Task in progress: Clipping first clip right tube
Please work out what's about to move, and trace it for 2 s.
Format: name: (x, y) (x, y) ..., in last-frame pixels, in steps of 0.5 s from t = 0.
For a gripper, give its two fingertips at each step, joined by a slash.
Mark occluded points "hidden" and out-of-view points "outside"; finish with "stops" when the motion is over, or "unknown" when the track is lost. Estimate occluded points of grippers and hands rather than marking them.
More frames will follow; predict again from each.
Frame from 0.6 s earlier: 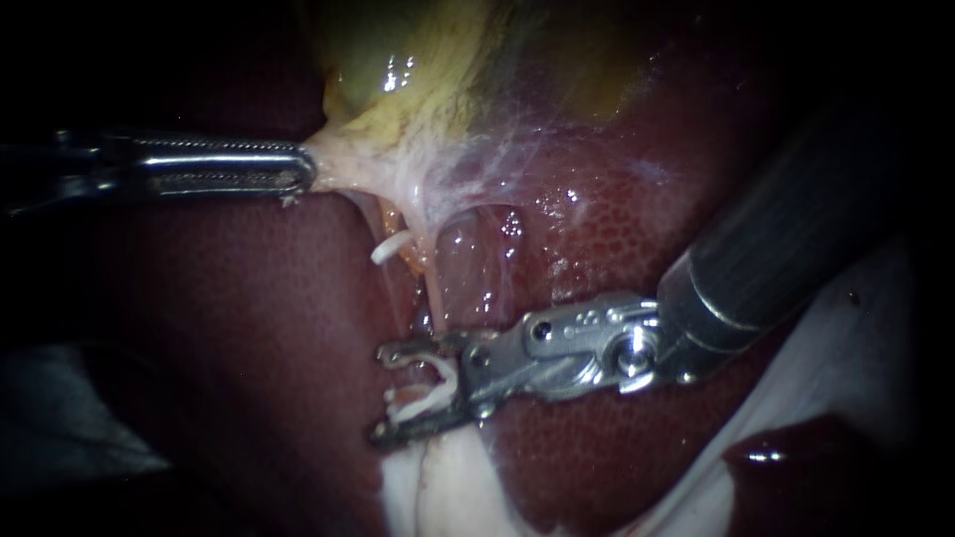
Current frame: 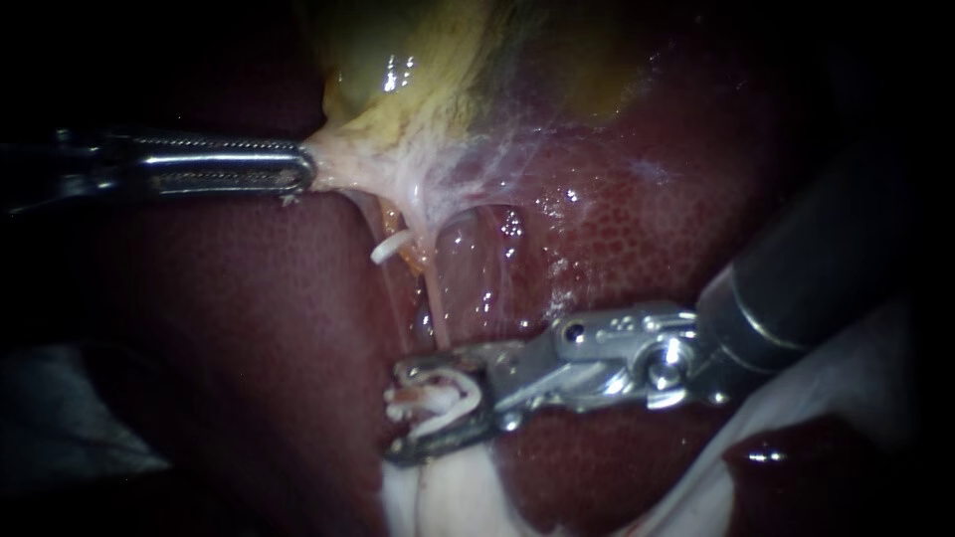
white surgical clip: (445, 403) (509, 379) (485, 378) (461, 378) (437, 377)
right gripper: (397, 370)/(386, 456) (458, 346)/(449, 431) (434, 351)/(426, 429) (409, 355)/(402, 426) (385, 359)/(379, 424)

